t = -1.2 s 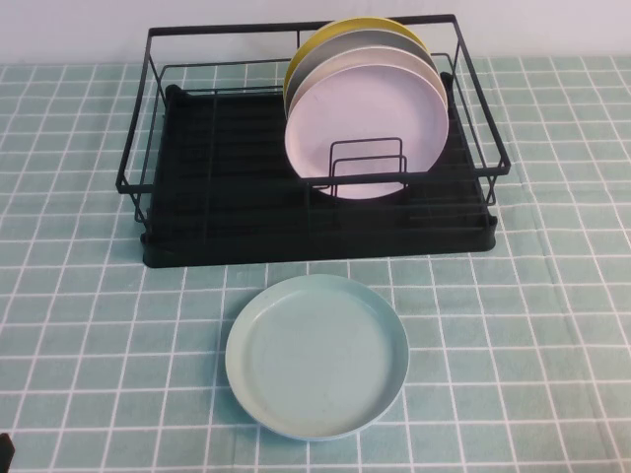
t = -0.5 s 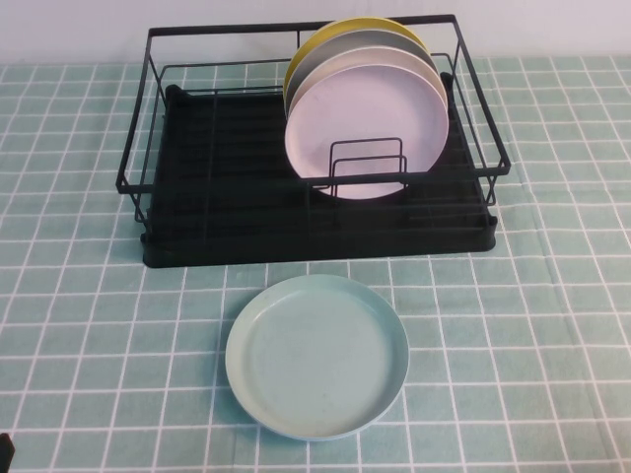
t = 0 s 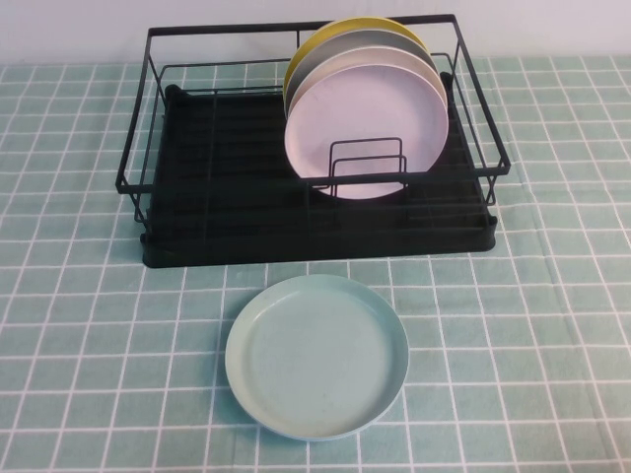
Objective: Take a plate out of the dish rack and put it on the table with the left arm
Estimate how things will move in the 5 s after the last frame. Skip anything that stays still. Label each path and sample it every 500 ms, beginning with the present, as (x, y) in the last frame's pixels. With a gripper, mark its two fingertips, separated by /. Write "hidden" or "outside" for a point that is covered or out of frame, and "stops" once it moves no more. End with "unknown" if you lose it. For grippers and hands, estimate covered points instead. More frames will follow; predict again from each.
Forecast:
robot's left gripper: outside outside outside outside (202, 157)/(202, 157) (290, 108)/(317, 143) (361, 125)/(377, 152) (366, 125)/(381, 153) (375, 124)/(388, 152) (369, 119)/(384, 146) (375, 136)/(385, 152)

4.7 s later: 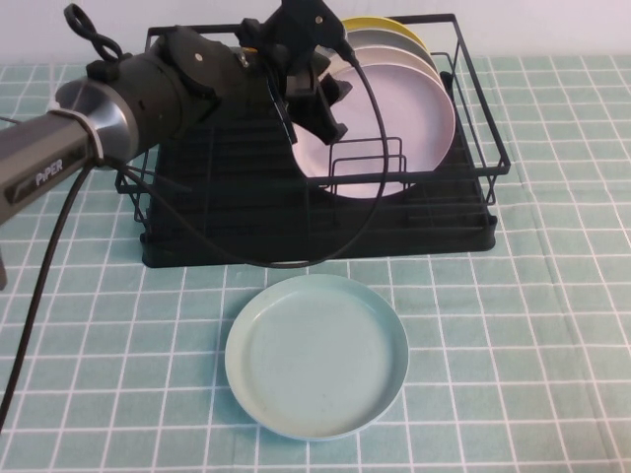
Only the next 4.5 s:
pink plate: (373, 131) (376, 130) (400, 20) (335, 198) (331, 328) (314, 343) (317, 355) stops
robot's left gripper: (372, 123)/(385, 144) (377, 140)/(380, 145) (387, 29)/(390, 34) (290, 223)/(293, 224) (281, 364)/(284, 365) (264, 369)/(295, 377) (149, 335)/(167, 347) (29, 380)/(30, 381) outside outside

